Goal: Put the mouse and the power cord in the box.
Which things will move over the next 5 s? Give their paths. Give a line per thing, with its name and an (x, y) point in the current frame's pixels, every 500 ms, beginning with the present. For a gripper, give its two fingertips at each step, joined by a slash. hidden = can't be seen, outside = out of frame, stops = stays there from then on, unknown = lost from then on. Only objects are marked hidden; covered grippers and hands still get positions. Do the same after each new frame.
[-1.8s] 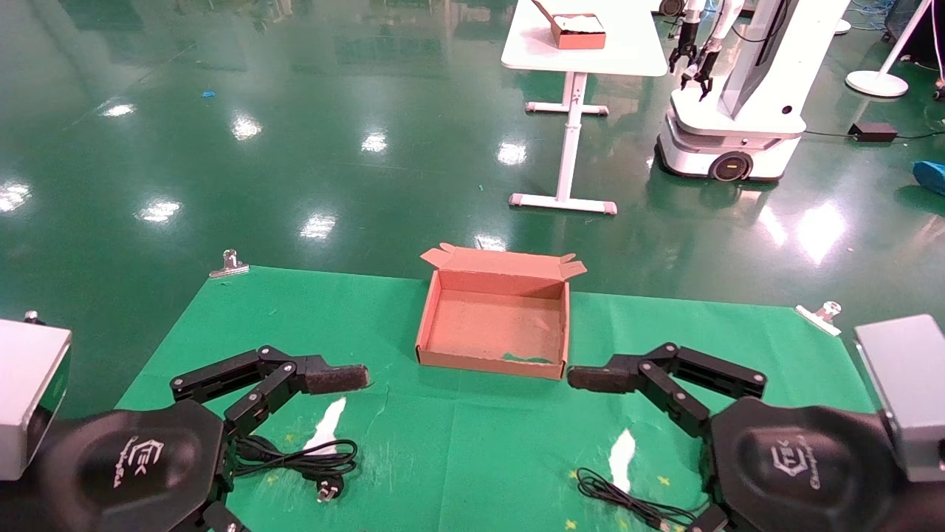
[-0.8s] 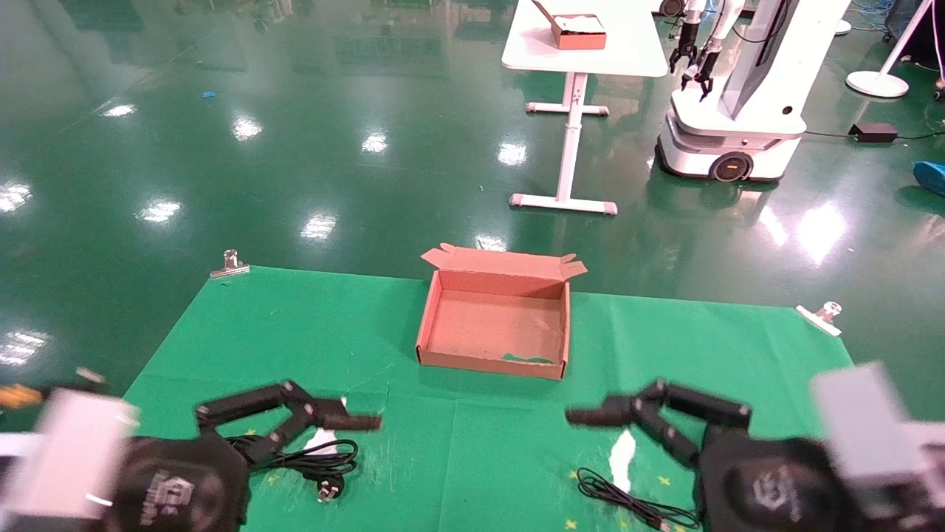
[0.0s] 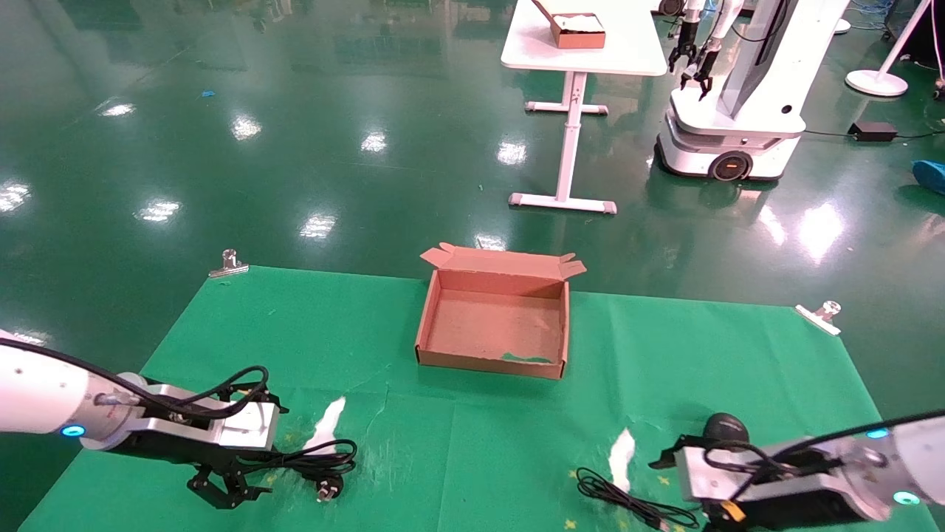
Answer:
black wired mouse: (721, 443) (721, 443) (721, 443) (721, 443) (721, 443) (718, 423) (620, 354) (487, 308) (497, 321) (503, 318) (509, 315)
bundled black power cord: (294, 463) (294, 463) (294, 463) (295, 462) (296, 460) (318, 405) (364, 253) (360, 176) (353, 248) (435, 291) (517, 334)
robot's left gripper: (274, 482)/(290, 421) (268, 484)/(284, 425) (269, 484)/(285, 427) (274, 477)/(287, 432) (280, 465)/(286, 444) (298, 432)/(299, 424) (378, 253)/(375, 246) (355, 199)/(351, 193) (330, 268)/(328, 261) (429, 307)/(428, 299) (494, 319)/(494, 311)
robot's right gripper: outside/(647, 463) (647, 519)/(637, 455) (643, 515)/(634, 455) (638, 507)/(632, 464) (633, 495)/(631, 477) (637, 434)/(637, 429) (587, 258)/(589, 254) (515, 289)/(517, 285) (503, 306)/(505, 301) (601, 216)/(611, 199) (722, 205)/(745, 153)

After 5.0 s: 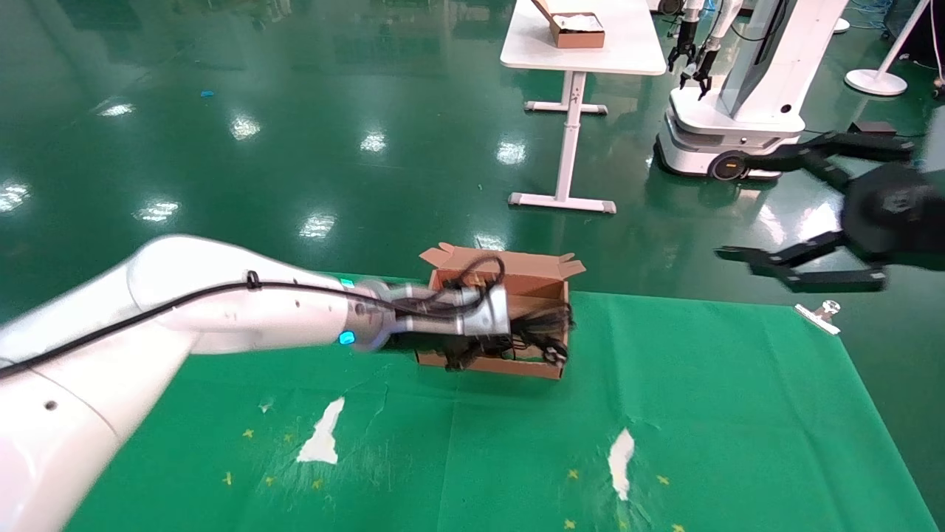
bundled black power cord: (517, 334) (501, 349) stops
robot's left gripper: (494, 319)/(494, 311) (507, 321)/(507, 309) (514, 363)/(508, 333) (503, 397)/(486, 341) (460, 425)/(439, 347) (382, 495)/(374, 380) outside/(349, 400) (353, 531)/(353, 398) stops
robot's right gripper: (722, 205)/(745, 153) (764, 236)/(790, 160) (728, 259)/(754, 180) (677, 301)/(700, 220) (630, 365)/(648, 275) (587, 467)/(598, 352) (573, 525)/(579, 391) (576, 511)/(583, 383) stops

